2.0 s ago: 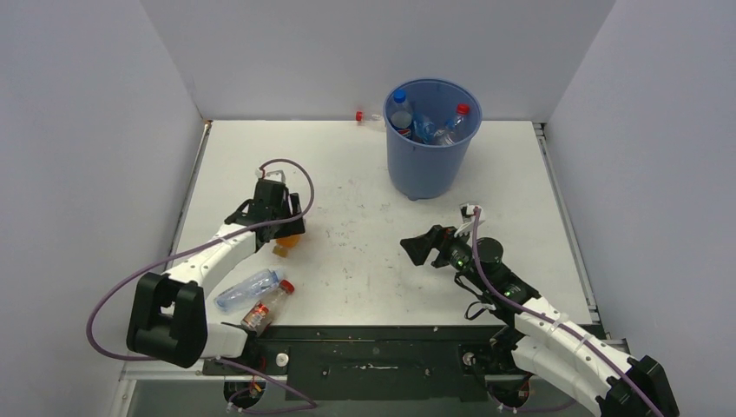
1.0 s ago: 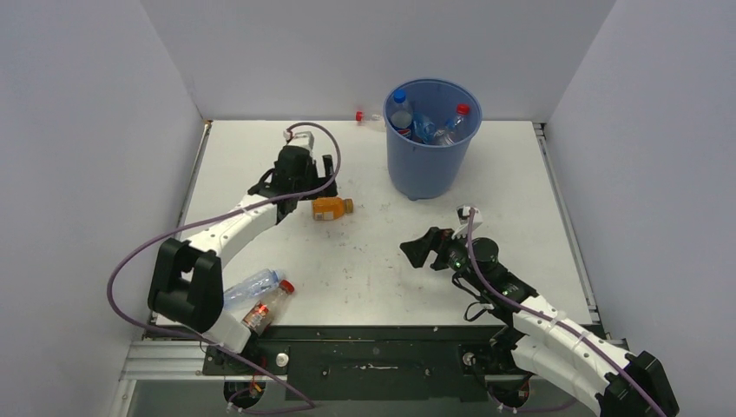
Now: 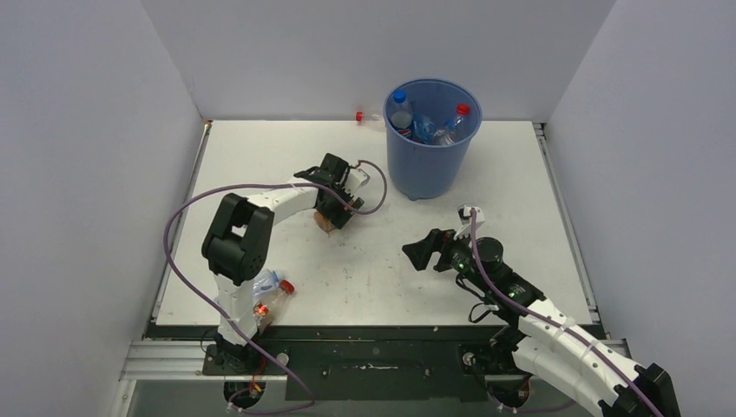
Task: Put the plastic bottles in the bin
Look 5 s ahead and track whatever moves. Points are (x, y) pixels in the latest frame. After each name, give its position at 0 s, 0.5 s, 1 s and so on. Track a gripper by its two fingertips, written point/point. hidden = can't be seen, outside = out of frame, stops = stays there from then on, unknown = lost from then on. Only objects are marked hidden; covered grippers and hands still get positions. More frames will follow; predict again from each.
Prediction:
orange juice bottle: (331, 217) (340, 215) (346, 220) (347, 234) (349, 240) (350, 241) (368, 213) (426, 135) (449, 96) (437, 113) (436, 127)
robot's left gripper: (324, 208)/(342, 224) (328, 194)/(347, 205) (354, 224)/(364, 249) (356, 227)/(365, 255) (355, 227)/(365, 255) (356, 229)/(366, 256) (351, 221)/(368, 261) (333, 210)/(358, 245) (305, 196)/(340, 220) (299, 196)/(336, 215) (283, 194)/(323, 205)
robot's right gripper: (403, 247)/(429, 242) (407, 243)/(431, 234) (397, 224)/(414, 205) (335, 252)/(359, 221) (342, 236)/(373, 213) (344, 232)/(358, 221) (351, 226)/(366, 216) (457, 81)/(477, 84) (446, 79)/(461, 83) (437, 80)/(463, 87) (430, 75)/(465, 87)

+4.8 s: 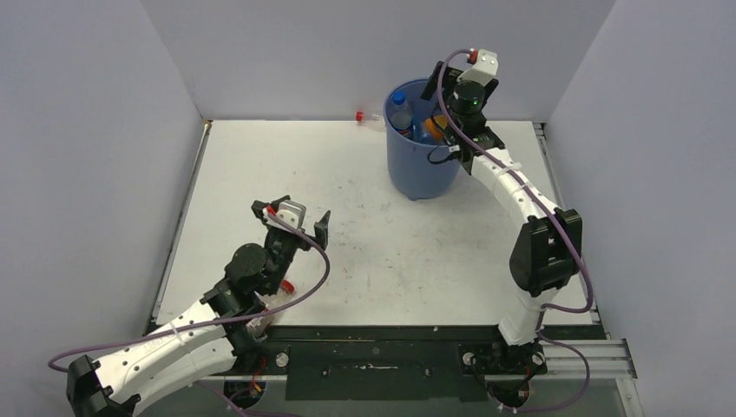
small red-capped bottle: (271, 306) (267, 308) (267, 308) (267, 308) (273, 310) (295, 309) (314, 299) (325, 291) (329, 284) (336, 271) (346, 246)
robot's left gripper: (290, 195)/(329, 210) (278, 195)/(318, 206) (280, 243)/(316, 253) (271, 286)/(307, 279) (270, 292)/(300, 285) (297, 284)/(311, 281) (316, 265)/(340, 260) (314, 259)/(348, 261) (306, 292)/(337, 298) (327, 293)/(340, 296) (342, 207)/(357, 222)
robot's right gripper: (431, 78)/(465, 88) (405, 141)/(438, 143) (396, 239)/(423, 240) (386, 248)/(411, 247) (388, 248)/(412, 246) (388, 248)/(413, 247) (396, 249)/(423, 248) (403, 252)/(431, 249) (400, 253)/(427, 250) (403, 253)/(430, 249) (418, 216)/(442, 201)

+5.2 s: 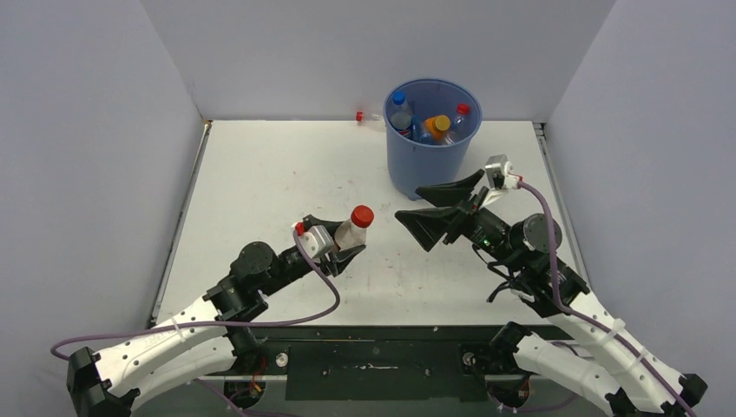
small red-capped bottle: (351, 232) (351, 232) (365, 215) (378, 198) (413, 139) (435, 106) (437, 119) stops
robot's left gripper: (352, 224)/(363, 241) (356, 228)/(365, 247) (356, 230)/(366, 248) (336, 210)/(363, 244) (308, 198)/(344, 223) (307, 198)/(344, 222) (306, 198)/(343, 222) (291, 196)/(332, 210) (270, 237)/(305, 248) (263, 244)/(296, 259) (264, 256)/(292, 271)
robot's right gripper: (396, 211)/(415, 188) (341, 236)/(359, 207) (342, 219)/(352, 208) (366, 181)/(381, 171) (466, 66)/(483, 71) (434, 72)/(449, 75) (420, 76)/(450, 80) (440, 108)/(470, 114) (392, 236)/(415, 235) (374, 256)/(395, 250) (374, 256)/(396, 249)

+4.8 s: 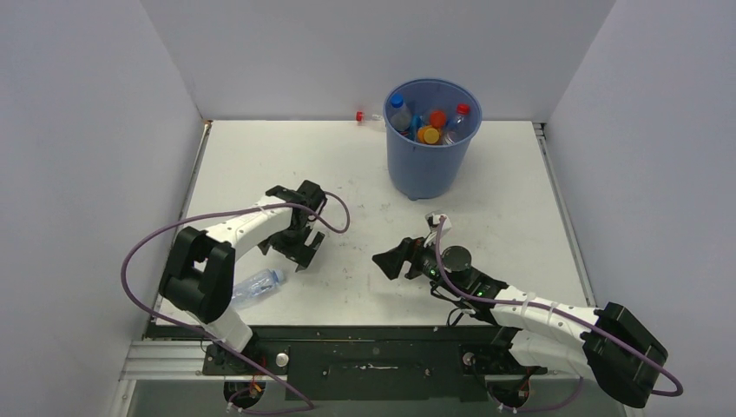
clear white-capped bottle: (250, 291) (252, 290) (252, 288) (249, 290) (248, 291) (248, 291) (247, 288) (249, 283) (260, 275) (291, 268) (302, 278)
robot's left gripper: (265, 253)/(295, 269) (262, 259)/(287, 273) (273, 269)/(283, 275) (277, 260)/(287, 264) (252, 225)/(289, 214) (221, 265)/(244, 233) (238, 301)/(241, 265) (250, 301)/(247, 267) (260, 275)/(263, 245) (277, 263)/(300, 240) (269, 260)/(299, 247)
robot's right gripper: (374, 256)/(395, 249) (378, 251)/(399, 245) (382, 249)/(403, 244) (382, 250)/(403, 247) (355, 249)/(377, 241) (289, 272)/(309, 254) (269, 265)/(285, 242) (266, 275)/(274, 253) (279, 280)/(286, 260) (311, 269)/(327, 252) (336, 261)/(352, 249)

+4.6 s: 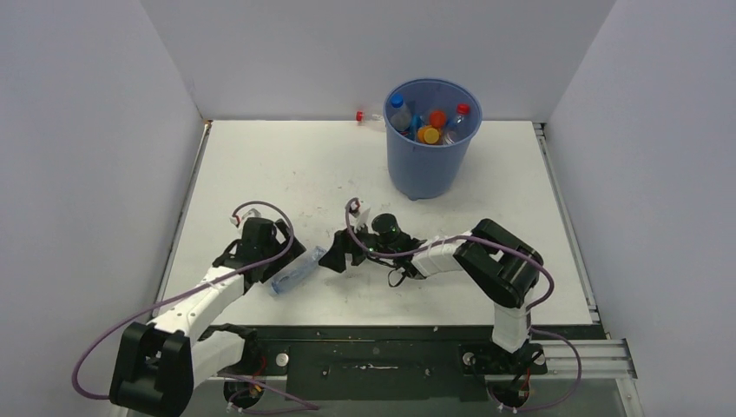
clear white-capped bottle: (297, 271) (304, 281) (309, 289) (309, 291) (308, 278) (348, 235) (372, 212) (370, 219) (367, 220) (365, 223) (366, 227)
robot's left gripper: (277, 268)/(303, 248) (269, 258)/(300, 245) (265, 287)/(288, 262) (256, 302)/(276, 273) (260, 294)/(281, 265) (280, 236)/(295, 220) (352, 225)/(365, 241) (371, 220)/(379, 232) (366, 218)/(369, 221) (365, 226)/(368, 229) (366, 228)/(370, 232)
robot's right gripper: (319, 262)/(336, 249) (338, 263)/(355, 250) (318, 271)/(335, 252) (315, 294)/(325, 266) (322, 285)/(326, 274) (358, 257)/(366, 250) (366, 239)/(370, 234) (360, 249)/(363, 243) (383, 241)/(403, 214) (357, 213)/(385, 190) (353, 203)/(383, 181)

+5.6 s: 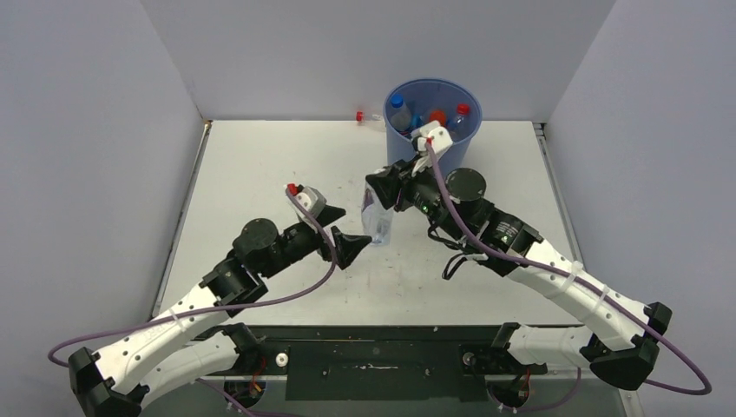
orange juice bottle: hidden hidden (429, 136) (428, 136) (428, 136) (428, 136) (428, 136) (429, 136) (439, 139) (467, 146) (488, 151)
small red-capped bottle: (436, 122) hidden (419, 127) (419, 127) (419, 127) (419, 127) (419, 127) (420, 127) (429, 129) (457, 136) (476, 142)
clear white-capped bottle: (377, 207) (426, 119) (440, 90) (438, 103) (438, 115) (438, 116) (438, 116) (439, 117) (449, 118) (476, 122) (496, 127)
blue bin: (431, 138) (431, 138) (431, 138) (431, 138) (431, 138) (431, 138) (431, 138) (432, 138) (441, 140) (467, 146) (486, 151)
blue-capped bottle: (400, 118) (400, 118) (400, 118) (400, 118) (400, 118) (400, 118) (400, 118) (401, 118) (411, 120) (437, 127) (457, 132)
clear red-capped water bottle: (455, 127) hidden (455, 127) hidden hidden (455, 127) (455, 127) (456, 127) (466, 129) (492, 135) (511, 141)
robot's left gripper: (346, 211)/(371, 236) (316, 201)/(347, 220) (315, 208)/(346, 222) (301, 197)/(334, 201) (302, 192)/(333, 192) (311, 153)/(330, 133) (339, 147)/(352, 126) (342, 138)/(355, 117) (380, 158)/(395, 141) (403, 164)/(418, 148) (423, 169)/(439, 155)
robot's right gripper: (370, 174)/(381, 168) (468, 58)/(483, 60) (461, 56)/(472, 57) (421, 72)/(439, 70) (418, 76)/(458, 72) (464, 115)/(497, 119) (463, 157)/(493, 169) (463, 192)/(491, 206) (459, 195)/(487, 206) (454, 201)/(482, 207) (447, 198)/(476, 198)

